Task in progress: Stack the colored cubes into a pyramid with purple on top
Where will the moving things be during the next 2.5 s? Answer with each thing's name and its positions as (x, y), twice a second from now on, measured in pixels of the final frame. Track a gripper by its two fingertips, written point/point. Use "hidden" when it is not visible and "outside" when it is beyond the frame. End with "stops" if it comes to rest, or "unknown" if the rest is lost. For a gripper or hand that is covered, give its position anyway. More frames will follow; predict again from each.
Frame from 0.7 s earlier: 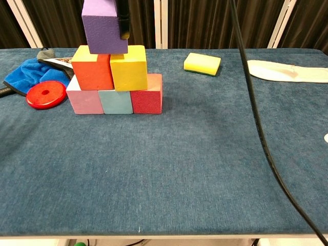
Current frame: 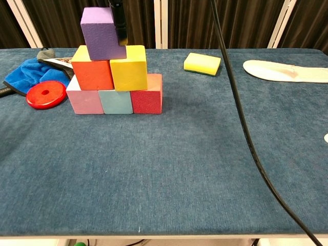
black robot gripper: (123, 44)/(108, 32) (121, 44)/(107, 32) (121, 42)/(107, 30) (124, 44)/(109, 32) (130, 41)/(111, 26) (146, 26)/(124, 13)

